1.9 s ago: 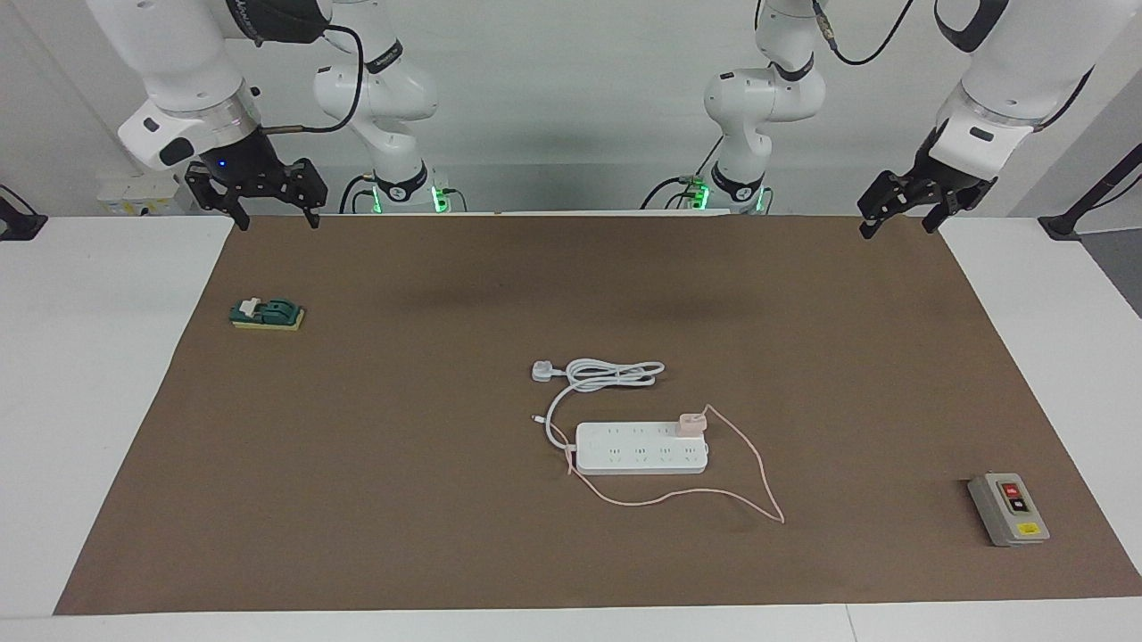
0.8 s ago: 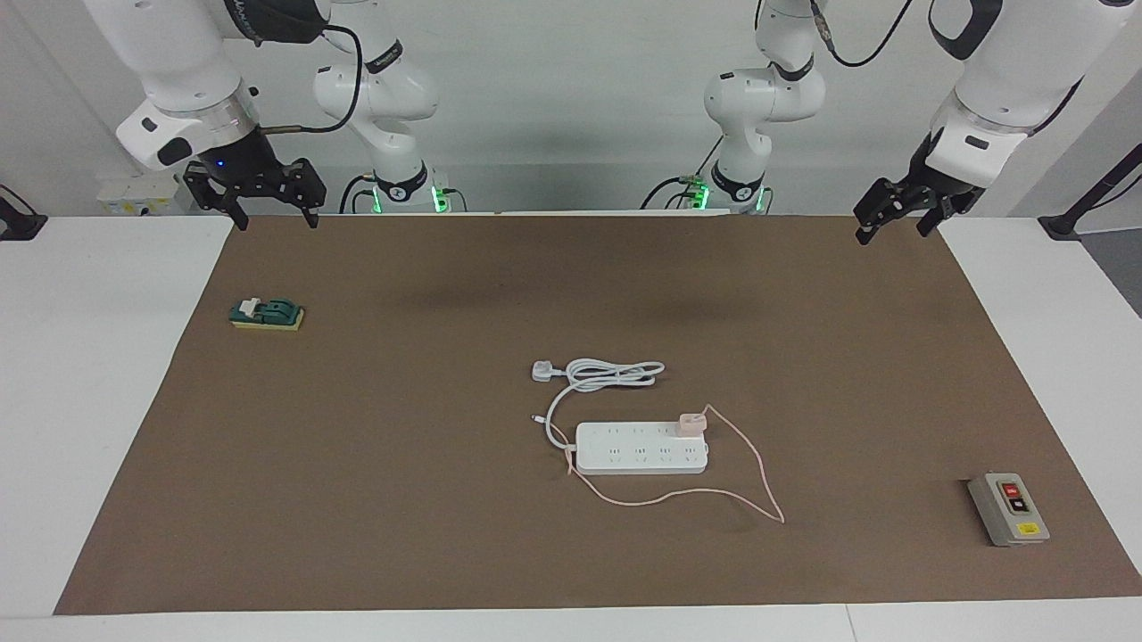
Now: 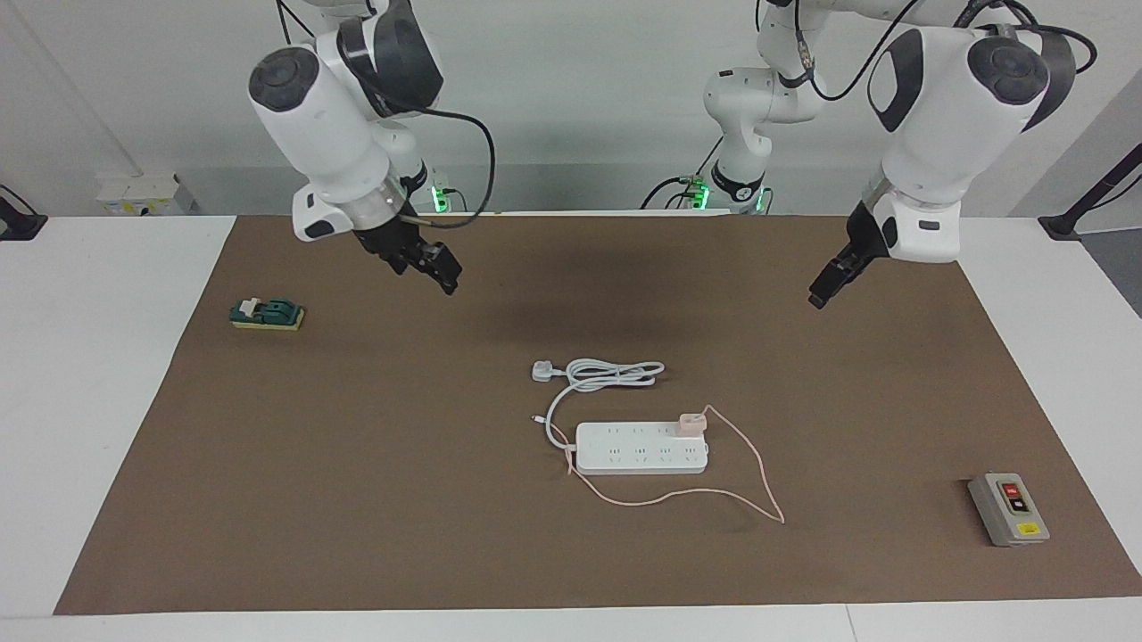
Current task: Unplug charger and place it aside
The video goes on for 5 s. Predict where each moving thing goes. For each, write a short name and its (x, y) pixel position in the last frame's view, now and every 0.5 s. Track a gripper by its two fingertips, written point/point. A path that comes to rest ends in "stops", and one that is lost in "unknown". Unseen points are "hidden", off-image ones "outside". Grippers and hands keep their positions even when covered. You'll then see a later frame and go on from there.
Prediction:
pink charger: (691, 424) (691, 424) (691, 424) (691, 424) (691, 424) (691, 424) (691, 424) (691, 424) (691, 424) (712, 417) (804, 385)
robot's left gripper: (817, 307)/(851, 274) (785, 377)/(789, 326) (727, 417)/(723, 365) (709, 438)/(702, 387) (711, 453)/(703, 404) (710, 454)/(702, 405) (692, 446)/(687, 406) (695, 436)/(693, 420) (695, 436)/(693, 420) (702, 433)/(699, 417) (810, 398)/(804, 381)
robot's right gripper: (413, 275)/(458, 295) (528, 334)/(557, 365) (583, 366)/(602, 405) (595, 395)/(609, 438) (598, 411)/(611, 455) (595, 419)/(607, 464) (590, 427)/(601, 471) stops

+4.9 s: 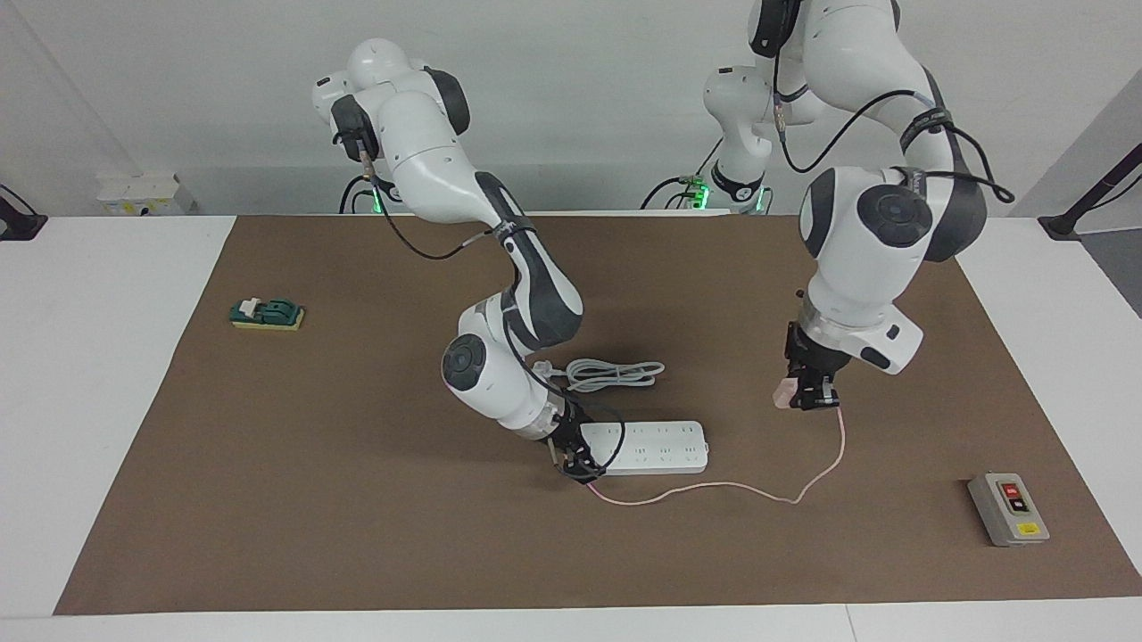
pink charger: (789, 392) (894, 343) (936, 318) (923, 322) (908, 360) (906, 382) stops
robot's left gripper: (792, 411)/(786, 394) (911, 353)/(909, 336) (964, 322)/(964, 306) (926, 331)/(928, 316) (929, 334)/(932, 302) (936, 321)/(954, 283) (927, 282)/(964, 254) (902, 261)/(950, 241) (880, 235)/(934, 221) (877, 225)/(934, 214) (864, 225)/(921, 217)
robot's right gripper: (590, 427)/(601, 471) (591, 425)/(603, 470) (556, 394)/(570, 443) (488, 347)/(510, 392) (362, 321)/(408, 344) (273, 304)/(338, 308) (232, 253)/(300, 249) (230, 229)/(297, 226) (223, 229)/(289, 227) stops

